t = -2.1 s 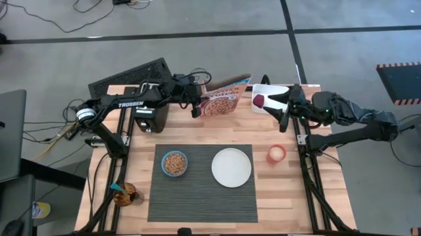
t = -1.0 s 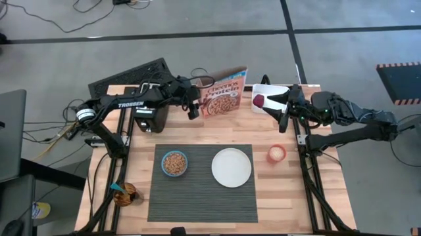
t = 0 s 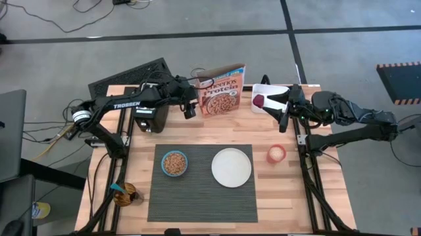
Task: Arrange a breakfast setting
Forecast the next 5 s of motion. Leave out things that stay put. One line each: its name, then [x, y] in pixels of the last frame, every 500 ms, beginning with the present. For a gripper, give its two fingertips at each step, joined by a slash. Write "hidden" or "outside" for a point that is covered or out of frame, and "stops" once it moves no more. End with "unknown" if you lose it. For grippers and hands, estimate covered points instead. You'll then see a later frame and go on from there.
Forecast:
robot's left gripper: [196, 94]/[199, 102] [194, 95]/[197, 102] [189, 94]/[192, 102] [174, 93]/[179, 98] [168, 87]/[172, 90] [153, 90]/[161, 93] [148, 92]/[156, 95] [147, 89]/[155, 92] [147, 98]/[155, 101] stops
robot's right gripper: [262, 107]/[267, 97] [262, 107]/[267, 97] [262, 108]/[267, 98] [262, 108]/[267, 98] [258, 110]/[263, 100] [257, 112]/[261, 101] stops

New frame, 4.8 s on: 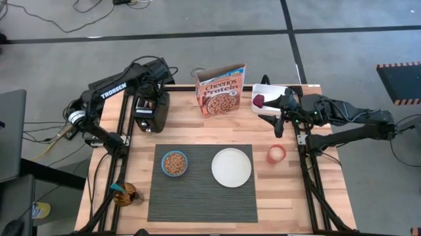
bagel half: [152, 100] [154, 95] [156, 90] [165, 97] [182, 116] [203, 141] [214, 151] [221, 157] [229, 163] stops
robot's left gripper: [149, 99]/[152, 100] [151, 98]/[152, 98] [151, 86]/[152, 87] [159, 93]/[159, 93] [171, 113]/[171, 114] [194, 136]/[195, 137] [219, 154]/[220, 155] [228, 165]/[228, 165] [225, 162]/[225, 162] [224, 161]/[224, 163] [223, 159]/[226, 164]
robot's right gripper: [258, 115]/[262, 104] [258, 114]/[261, 103] [258, 114]/[261, 103] [258, 114]/[261, 103] [257, 118]/[260, 108] [253, 135]/[255, 125] [264, 148]/[264, 137] [271, 156]/[269, 143] [271, 156]/[270, 144] [269, 155]/[268, 142] [269, 154]/[268, 142]

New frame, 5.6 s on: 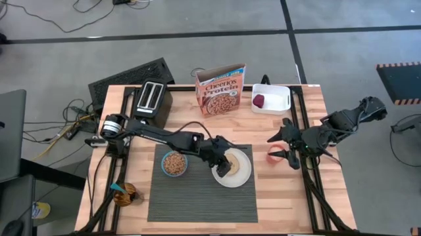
red apple: [259, 101] [259, 101] [259, 101] [259, 101] [259, 101] [259, 101] [259, 101] [260, 99] [262, 98] [259, 100] [247, 111]
robot's left gripper: [226, 159]/[231, 165] [230, 152]/[234, 159] [209, 140]/[210, 150] [184, 127]/[186, 136] [183, 124]/[185, 132] [182, 120]/[185, 127] stops
robot's right gripper: [269, 154]/[268, 142] [268, 149]/[267, 137] [258, 128]/[262, 118] [254, 113]/[260, 106] [256, 96]/[264, 92] [260, 93]/[273, 93] [257, 101]/[268, 102] [252, 101]/[263, 102] [254, 100]/[262, 100] [261, 99]/[268, 97] [252, 114]/[256, 108]

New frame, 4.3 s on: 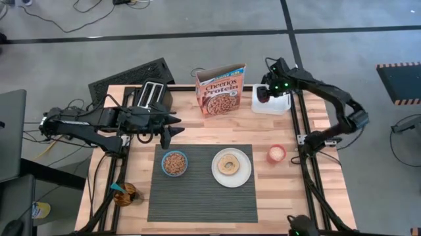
red apple: [263, 96] [252, 107] [240, 117] [225, 128] [211, 140] [206, 140] [204, 138] [198, 128] [192, 118] [186, 109] [189, 107]
robot's left gripper: [181, 121]/[184, 128] [182, 120]/[185, 128] [181, 116]/[187, 128] [200, 122]/[203, 135] [206, 127]/[208, 141] [208, 133]/[209, 143] [205, 130]/[205, 139] [194, 111]/[191, 122] [186, 104]/[178, 112] [187, 101]/[181, 108] [190, 100]/[186, 106]
robot's right gripper: [258, 97]/[266, 96] [257, 106]/[263, 102] [239, 123]/[241, 115] [224, 138]/[223, 128] [212, 149]/[211, 138] [211, 148]/[209, 138] [215, 141]/[214, 128] [223, 125]/[224, 107] [213, 124]/[215, 106] [209, 126]/[211, 104] [208, 122]/[210, 100]

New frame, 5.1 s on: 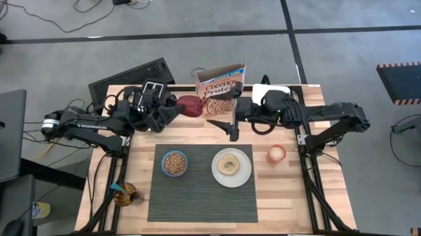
red apple: [189, 106] [194, 107] [197, 108] [196, 108] [196, 108] [197, 108] [199, 110] [210, 118] [219, 129] [211, 137] [201, 142]
robot's left gripper: [191, 100]/[186, 105] [197, 101]/[191, 105] [198, 102]/[192, 106] [198, 102]/[192, 106] [198, 102]/[192, 105] [198, 101]/[192, 105] [198, 102]/[193, 106] [200, 111]/[195, 119] [181, 110]/[185, 117] [171, 111]/[175, 119] [160, 114]/[161, 124]
robot's right gripper: [208, 120]/[210, 97] [202, 121]/[205, 98] [201, 117]/[203, 97] [200, 117]/[203, 98] [198, 118]/[201, 99] [198, 120]/[200, 100] [198, 118]/[201, 101] [212, 123]/[213, 106] [220, 136]/[222, 122] [209, 144]/[211, 131] [197, 150]/[202, 139]

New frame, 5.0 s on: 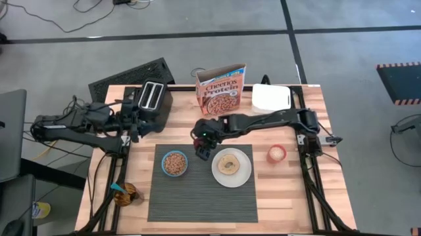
robot's left gripper: [160, 114]/[161, 124] [161, 116]/[163, 126] [162, 116]/[164, 126] [162, 116]/[164, 126] [162, 117]/[164, 127] [174, 131]/[175, 144] [152, 151]/[158, 162] [136, 174]/[143, 184] [128, 179]/[135, 190] [108, 179]/[119, 187] [112, 185]/[121, 193]
robot's right gripper: [197, 150]/[202, 139] [196, 154]/[202, 144] [198, 154]/[204, 144] [197, 155]/[205, 143] [199, 150]/[206, 136] [215, 162]/[219, 145] [240, 171]/[243, 153] [247, 177]/[248, 158] stops

